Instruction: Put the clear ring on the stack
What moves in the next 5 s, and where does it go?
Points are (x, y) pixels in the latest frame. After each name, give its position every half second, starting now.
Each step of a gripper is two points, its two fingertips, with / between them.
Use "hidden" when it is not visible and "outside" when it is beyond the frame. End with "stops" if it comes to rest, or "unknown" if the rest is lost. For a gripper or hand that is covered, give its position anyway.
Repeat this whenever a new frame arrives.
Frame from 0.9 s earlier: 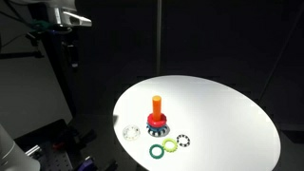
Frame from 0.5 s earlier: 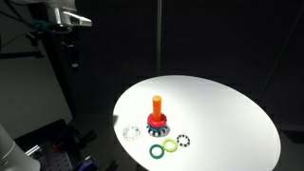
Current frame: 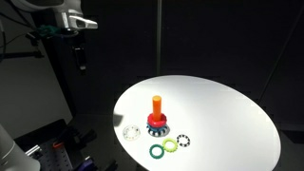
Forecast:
gripper: (83, 75)/(79, 71) (98, 80)/(95, 75) (111, 90)/(108, 83) (119, 105)/(115, 97) (124, 113)/(120, 104) (124, 113)/(120, 104) (125, 120)/(121, 111) (129, 128)/(125, 117) (129, 135)/(126, 123) (130, 138)/(127, 126) (131, 138)/(127, 126)

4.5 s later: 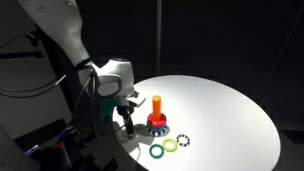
clear ring with beads: (131, 133) (131, 133) (131, 133) (133, 131) (135, 123) (137, 114) (141, 105) (146, 97) (151, 92) (154, 94) (156, 97)
gripper: (130, 138)/(127, 126) (131, 138)/(127, 126) (131, 139)/(128, 127) (132, 138)/(130, 126) (134, 132)/(132, 120) (138, 122)/(134, 111) (140, 112)/(137, 102) (146, 103)/(142, 94) (151, 98)/(147, 89) (155, 101)/(151, 92) (157, 105)/(153, 96)

